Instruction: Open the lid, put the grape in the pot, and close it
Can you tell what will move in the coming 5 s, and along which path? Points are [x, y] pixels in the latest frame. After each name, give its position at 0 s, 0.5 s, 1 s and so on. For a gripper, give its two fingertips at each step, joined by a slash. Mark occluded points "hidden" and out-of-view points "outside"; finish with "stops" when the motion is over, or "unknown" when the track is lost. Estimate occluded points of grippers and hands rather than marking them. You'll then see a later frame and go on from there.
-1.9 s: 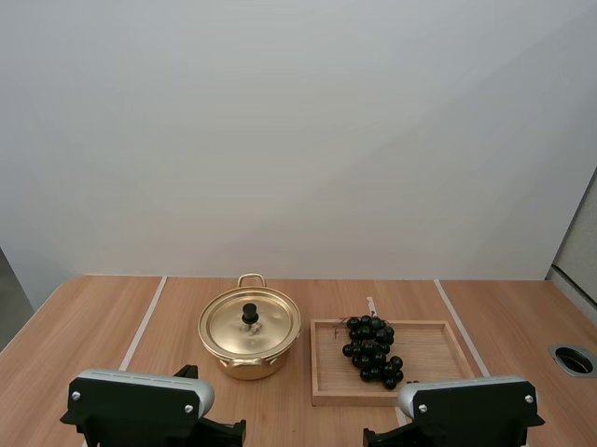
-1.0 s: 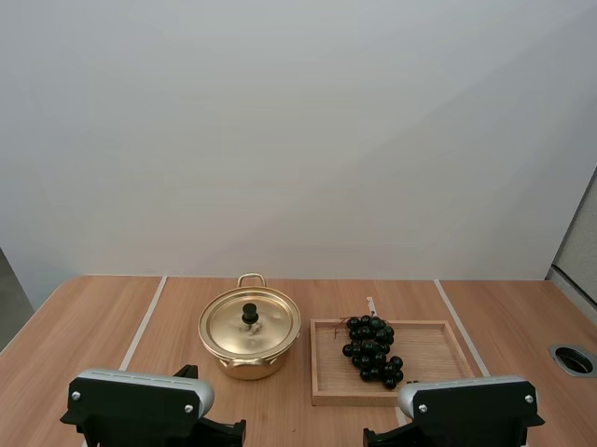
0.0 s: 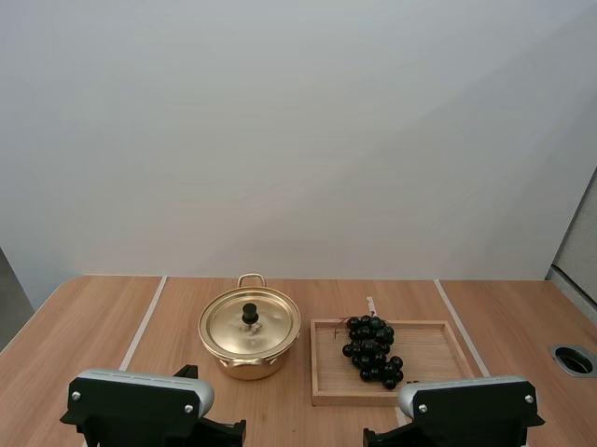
gold pot lid: [249, 322] [249, 322] [249, 322] [249, 322] [249, 322] [249, 322] [249, 322] [249, 322] [249, 321] [245, 296] [234, 242]
robot's left gripper: [191, 377]/[191, 377] [186, 340]/[186, 340] [169, 293]/[169, 293] [142, 303]/[211, 314] [175, 292]/[233, 314] [213, 288]/[251, 310] [238, 288]/[270, 307] [239, 298]/[268, 318] [240, 306]/[267, 324] [247, 295]/[258, 302] [233, 219]/[247, 231]
robot's right gripper: [415, 393]/[415, 393] [419, 373]/[419, 373] [440, 311]/[440, 311] [402, 332]/[467, 326] [385, 337]/[444, 332] [377, 349]/[433, 345] [377, 350]/[433, 346] [377, 351]/[433, 347] [377, 351]/[433, 347] [374, 344]/[429, 341] [366, 319]/[415, 315]

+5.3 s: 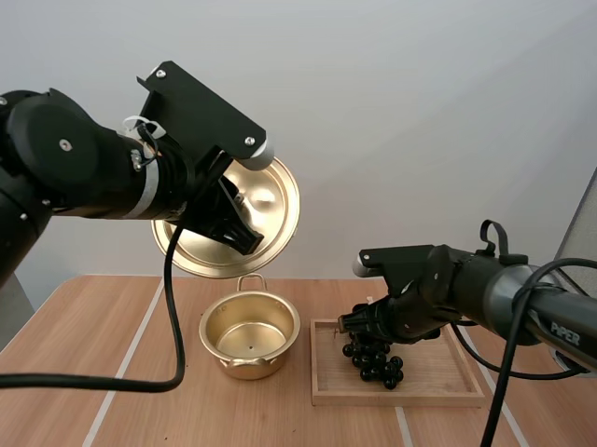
gold pot lid: [226, 212] [225, 222] [226, 228] [227, 230] [227, 220] [226, 201] [207, 88] [179, 33] [175, 33] [175, 33] [168, 34]
bunch of dark grapes: [372, 351] [372, 351] [373, 352] [374, 353] [370, 342] [364, 325] [344, 304] [283, 297] [259, 324] [253, 333] [252, 334]
robot's left gripper: [222, 194]/[238, 208] [220, 200]/[236, 214] [222, 208]/[239, 223] [223, 209]/[239, 223] [223, 209]/[239, 223] [219, 179]/[237, 194] [189, 64]/[214, 85] outside/[189, 18] outside/[185, 19] outside/[185, 18] outside/[179, 20]
robot's right gripper: [357, 332]/[401, 329] [351, 335]/[391, 334] [349, 334]/[387, 333] [352, 335]/[383, 334] [354, 333]/[379, 332] [358, 293]/[370, 293] [328, 262]/[340, 260] [261, 257]/[273, 253] [245, 295]/[255, 292] [231, 297]/[269, 283] [243, 279]/[247, 277]

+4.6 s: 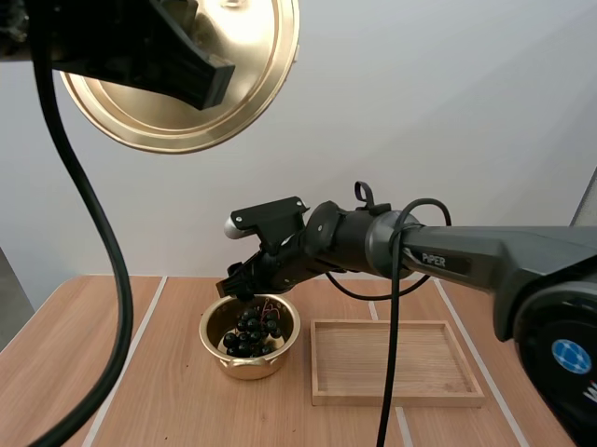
gold pot lid: [175, 33] [166, 34] [161, 54] [208, 170] [226, 269] [240, 309] [245, 318] [249, 322] stops
robot's left gripper: outside/[185, 18] outside/[177, 20] [144, 21]/[175, 43] [206, 149]/[223, 161] [227, 256]/[239, 267] [244, 294]/[254, 303] [247, 303]/[257, 312] [251, 309]/[261, 317] [243, 293]/[270, 317] [235, 253]/[267, 287] [230, 260]/[230, 260]
robot's right gripper: [230, 292]/[269, 278] [247, 280]/[247, 280] [326, 306]/[326, 306] [370, 325]/[370, 325] [381, 338]/[381, 338] [382, 340]/[382, 340] [383, 341]/[384, 341] [384, 341]/[384, 341] [384, 341]/[384, 341] [384, 341]/[384, 341] [391, 341]/[391, 341]

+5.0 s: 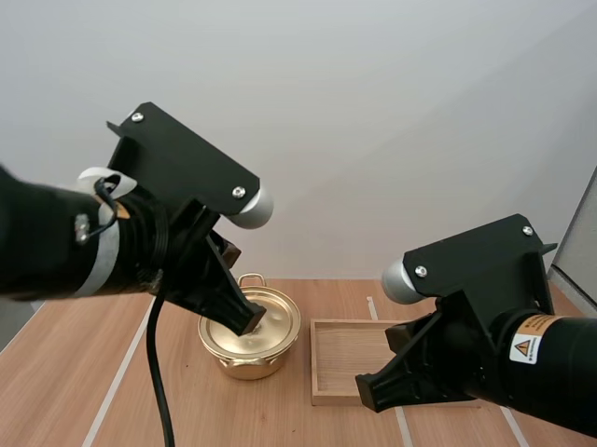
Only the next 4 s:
robot's left gripper: [230, 260]/[230, 260] [202, 302]/[202, 302] [171, 284]/[171, 284] [162, 278]/[162, 278] [183, 348]/[183, 348] [188, 373]/[188, 373] [186, 377]/[186, 377] stops
robot's right gripper: [391, 341]/[391, 341] [407, 326]/[407, 326] [453, 275]/[454, 275] [439, 299]/[439, 299] [423, 366]/[423, 366] [418, 390]/[418, 390] stops

